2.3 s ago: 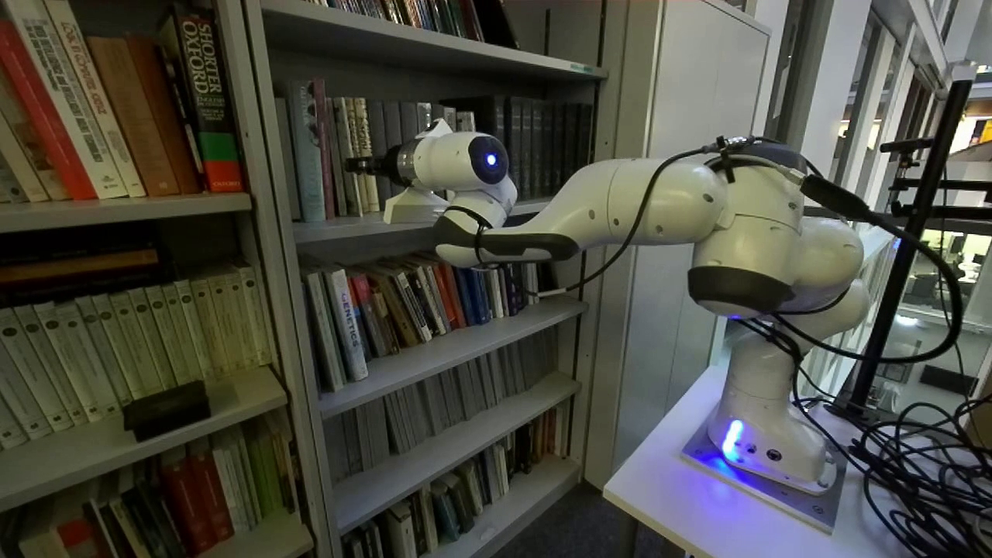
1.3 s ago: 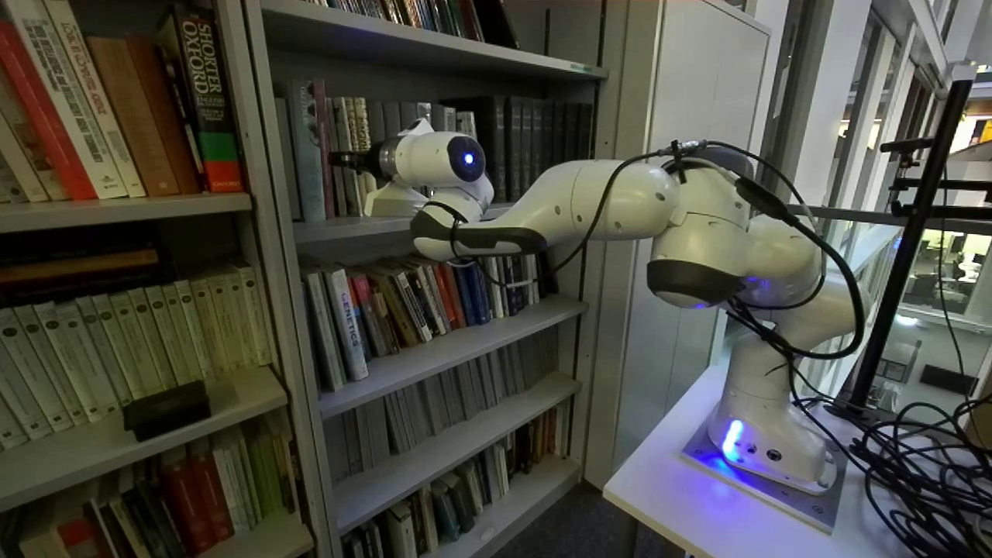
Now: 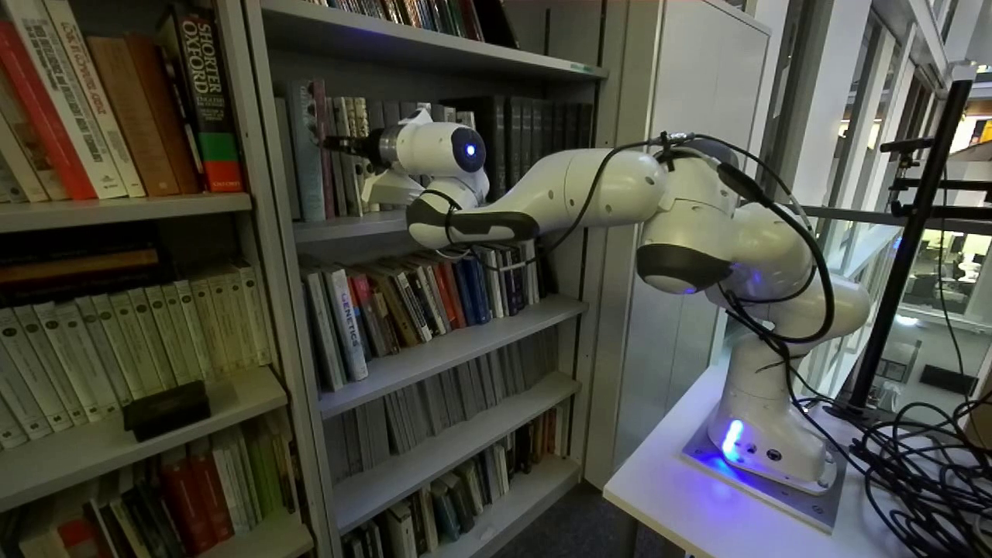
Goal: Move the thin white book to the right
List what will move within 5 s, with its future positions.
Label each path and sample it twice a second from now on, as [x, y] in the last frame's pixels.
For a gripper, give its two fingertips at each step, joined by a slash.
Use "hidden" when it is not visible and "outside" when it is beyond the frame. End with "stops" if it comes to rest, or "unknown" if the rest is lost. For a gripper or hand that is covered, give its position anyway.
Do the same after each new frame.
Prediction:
gripper: [364, 150]/[327, 143] [360, 144]/[324, 137] [361, 139]/[324, 134] [366, 128]/[329, 123] [368, 127]/[332, 123] [371, 136]/[335, 133] stops

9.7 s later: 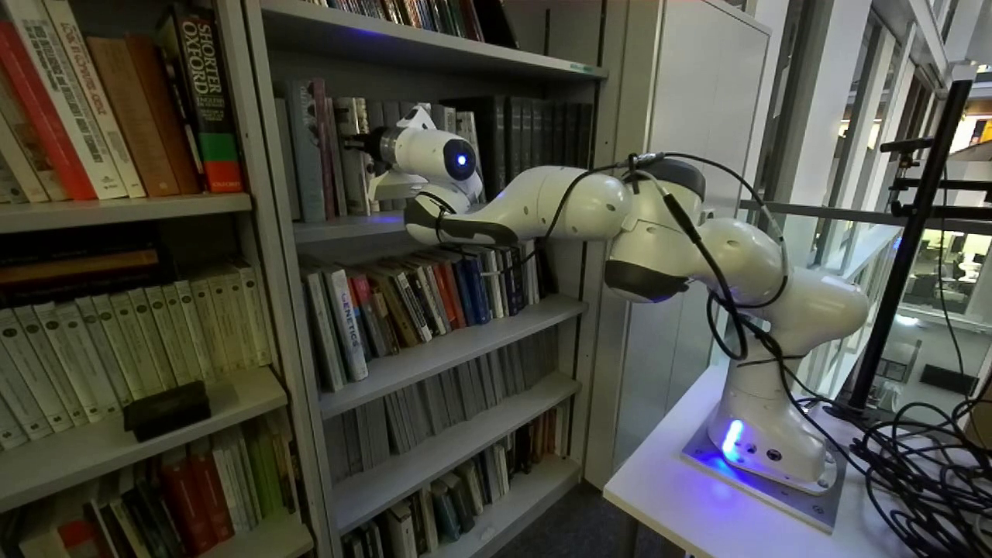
thin white book: [341, 155] [341, 155] [341, 155] [341, 155] [339, 155] [340, 155] [341, 155] [344, 155] [348, 155] [354, 155] [363, 155]
gripper: [352, 137]/[343, 137] [347, 137]/[345, 137] [347, 137]/[345, 137] [347, 137]/[344, 137] [345, 136]/[342, 136] [343, 136]/[341, 136] [345, 135]/[343, 135] [350, 136]/[347, 136] [354, 136]/[351, 136] [362, 135]/[359, 135] [371, 135]/[368, 135]

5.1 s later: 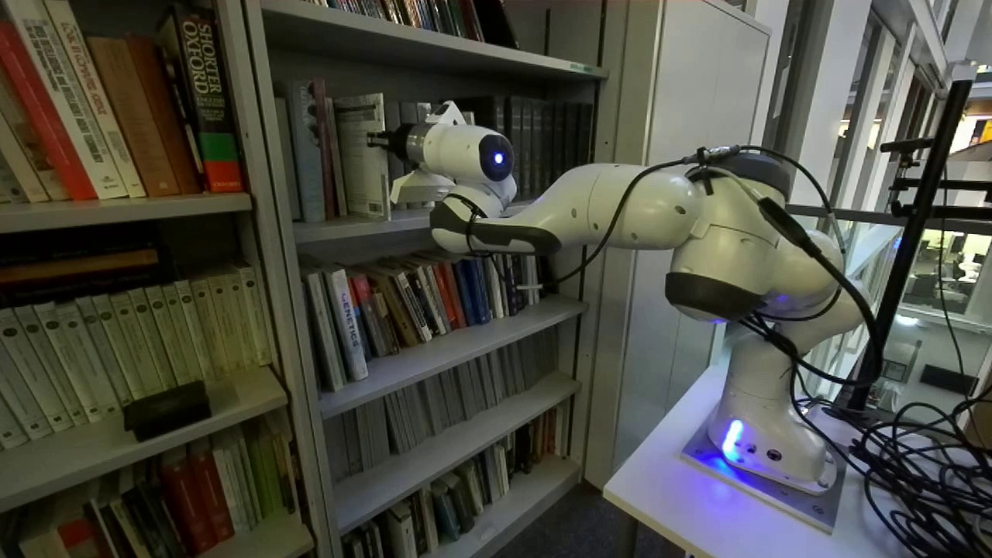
thin white book: [364, 155] [371, 155] [377, 153] [380, 153] [383, 152] [391, 150] [397, 150] [403, 150] stops
gripper: [372, 135]/[369, 135] [381, 135]/[378, 135] [387, 133]/[385, 133] [388, 133]/[385, 133] [392, 133]/[389, 132] [400, 130]/[397, 130] [407, 129]/[404, 129] [413, 129]/[411, 129] stops

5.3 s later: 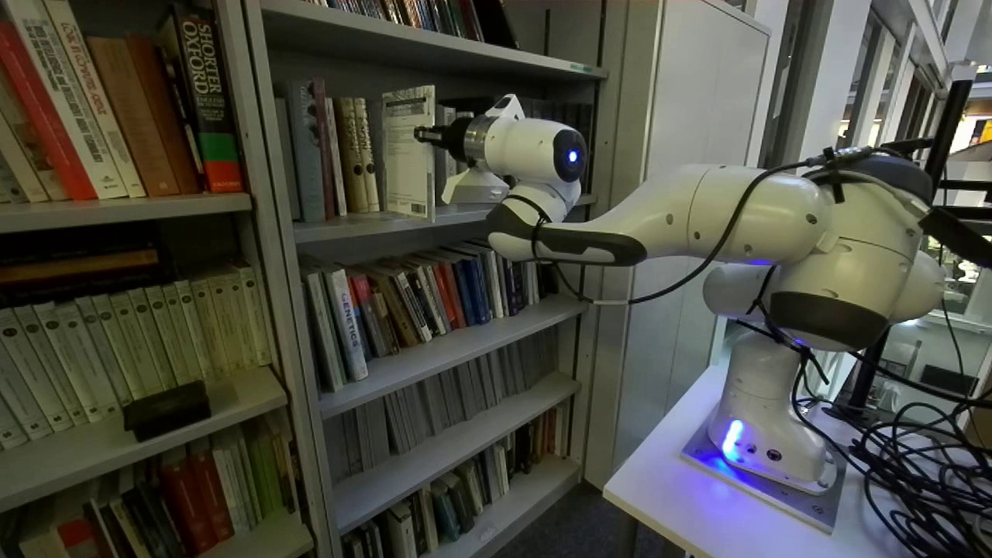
thin white book: [409, 152] [408, 154] [408, 157] [409, 156] [415, 147] [425, 141] [437, 137] [449, 134] [460, 130] [474, 129] [478, 126]
gripper: [419, 131]/[416, 130] [419, 131]/[416, 130] [417, 135]/[414, 135] [417, 135]/[414, 135] [423, 125]/[420, 125] [434, 118]/[431, 118] [445, 113]/[443, 112] [459, 101]/[457, 100] [468, 103]/[466, 103] [483, 109]/[481, 109] [490, 108]/[488, 108]

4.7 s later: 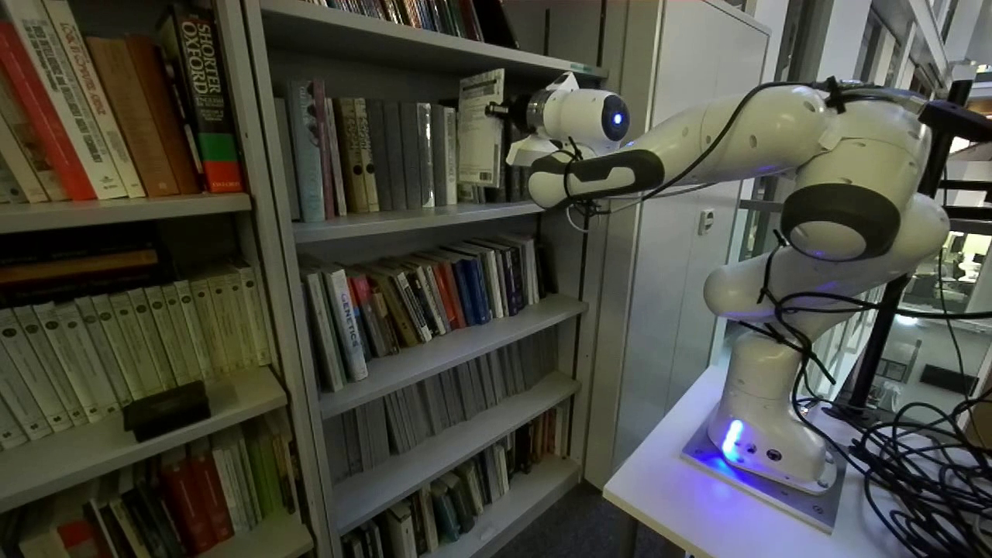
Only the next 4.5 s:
thin white book: [481, 129] [476, 124] [475, 124] [477, 128] [479, 132] [481, 136] [480, 141] [478, 146] stops
gripper: [489, 109]/[487, 108] [487, 103]/[485, 103] [485, 102]/[482, 102] [487, 107]/[485, 106] [489, 112]/[487, 112] [490, 114]/[488, 114] [488, 120]/[486, 120] [487, 127]/[484, 126] [485, 131]/[482, 131] [479, 132]/[477, 132]

